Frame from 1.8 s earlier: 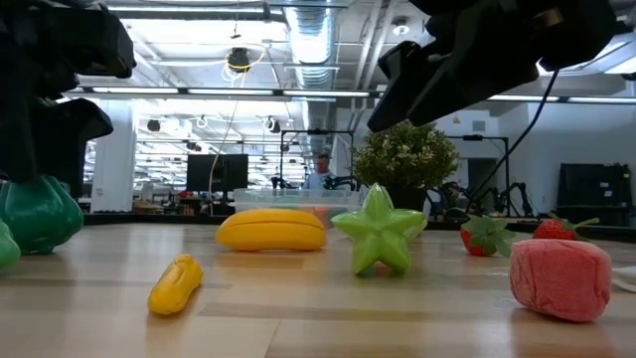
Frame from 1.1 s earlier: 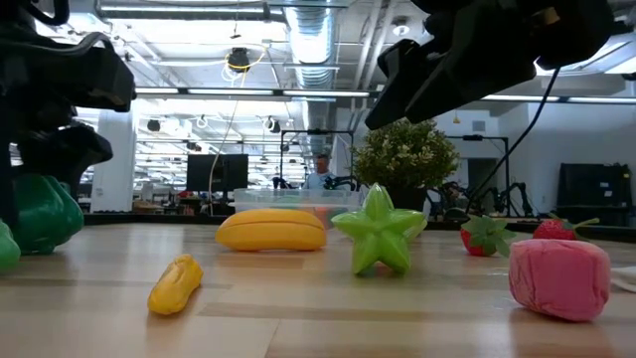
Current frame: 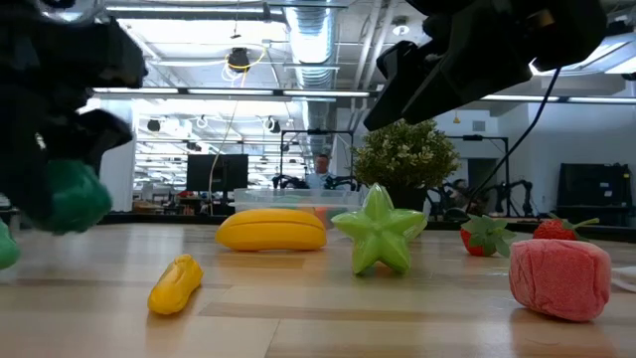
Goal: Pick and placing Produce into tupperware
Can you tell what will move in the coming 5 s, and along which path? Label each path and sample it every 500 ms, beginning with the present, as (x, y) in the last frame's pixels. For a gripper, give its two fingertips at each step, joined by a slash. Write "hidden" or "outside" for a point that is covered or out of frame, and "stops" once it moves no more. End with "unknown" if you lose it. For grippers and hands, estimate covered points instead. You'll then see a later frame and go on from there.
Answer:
green bell pepper: (72, 197) (162, 153) (229, 143) (245, 149) (261, 154) (274, 158) (275, 180) (275, 212) stops
robot's left gripper: (95, 215)/(49, 215) (182, 168)/(159, 173) (241, 151)/(232, 162) (276, 151)/(273, 159) (279, 165)/(276, 166) (280, 166)/(275, 164) (280, 166)/(276, 164) (278, 168)/(271, 167) (246, 174)/(232, 175) (206, 129)/(191, 122) (217, 79)/(207, 67)
robot's right gripper: (405, 119)/(369, 126) (406, 119)/(369, 126) (408, 121)/(370, 128) (408, 122)/(371, 128) (409, 123)/(371, 129) (409, 123)/(371, 129) (409, 123)/(371, 129) (419, 148)/(385, 151) (423, 171)/(412, 170) (516, 168)/(506, 171) (570, 186)/(558, 194)

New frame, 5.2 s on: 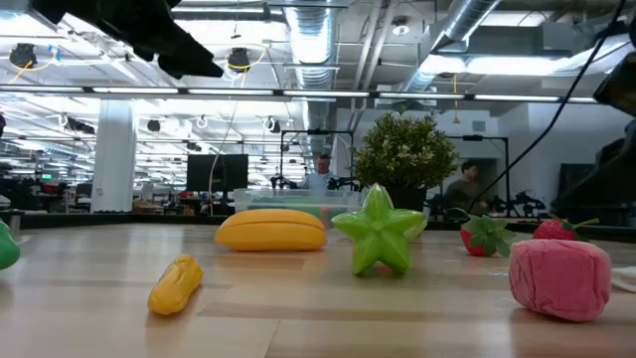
robot's left gripper: (222, 72)/(212, 59) (225, 70)/(216, 58) (225, 71)/(216, 59) (225, 72)/(216, 59) (225, 71)/(216, 59) (225, 71)/(216, 59) (225, 71)/(216, 59) (225, 71)/(216, 59) (224, 73)/(215, 61) (230, 92)/(222, 82) (247, 94)/(239, 87)
robot's right gripper: (565, 206)/(555, 209) (567, 247)/(557, 244) (552, 249)/(544, 246) (544, 249)/(538, 246) (544, 250)/(541, 248) (544, 250)/(541, 248) (545, 251)/(540, 248) (533, 251)/(531, 248) (528, 253)/(527, 250) stops

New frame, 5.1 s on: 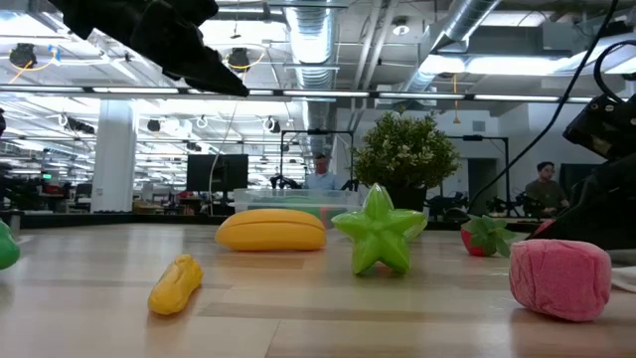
red strawberry: (556, 236) (528, 188) (486, 157) (460, 200) (472, 230) (481, 230) stops
robot's left gripper: (247, 93)/(240, 85) (247, 88)/(238, 81) (234, 68)/(220, 58) (224, 70)/(207, 57) (223, 72)/(206, 59) stops
robot's right gripper: (528, 252)/(527, 249) (503, 216)/(503, 215) (451, 139)/(451, 141) (399, 106)/(398, 109) (428, 175)/(426, 175) (454, 202)/(449, 204) (478, 212)/(468, 217) (475, 214)/(468, 218) (466, 252)/(460, 248) stops

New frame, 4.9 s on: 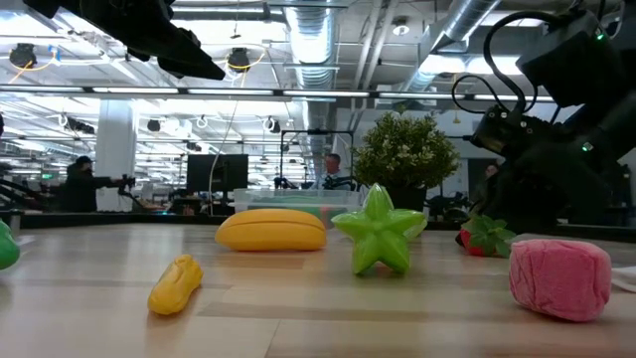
red strawberry: (483, 231) (482, 231) (481, 231) (480, 231) (447, 203) (385, 143) hidden hidden hidden hidden hidden
robot's right gripper: (466, 249)/(462, 246) (466, 249)/(462, 247) (466, 248)/(462, 246) (464, 245)/(460, 244) (430, 216)/(426, 214) (360, 150)/(360, 148) (335, 120)/(337, 117) (361, 152)/(360, 149) (497, 169)/(491, 168) (607, 162)/(600, 164) (622, 168)/(621, 173)

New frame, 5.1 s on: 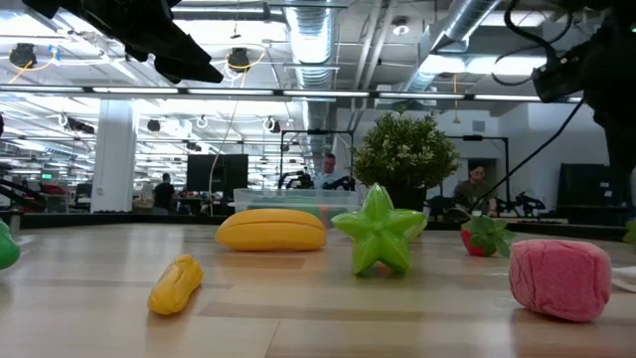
red strawberry: (634, 235) (634, 235) (634, 235) (634, 235) (633, 235) (623, 237) stops
robot's right gripper: (624, 172)/(626, 176) outside outside outside outside outside outside outside/(629, 238) outside/(621, 239) outside/(618, 246) (634, 257)/(617, 247)

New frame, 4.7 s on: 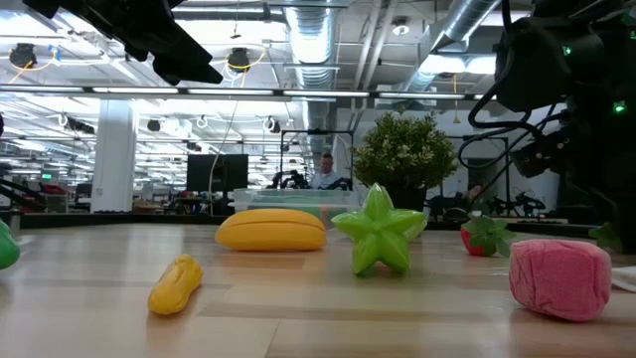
red strawberry: (618, 237) (618, 237) (618, 237) (618, 237) (618, 237) (616, 237) (608, 236) (583, 227) (531, 202) (477, 173) (421, 147)
robot's right gripper: (633, 256)/(618, 247) (633, 256)/(618, 247) (633, 256)/(618, 247) (634, 257)/(617, 247) (634, 258)/(616, 246) (634, 257)/(617, 247) (634, 257)/(618, 247) (594, 246)/(582, 238) (534, 217)/(525, 212) (488, 183)/(479, 183) (422, 150)/(417, 152)

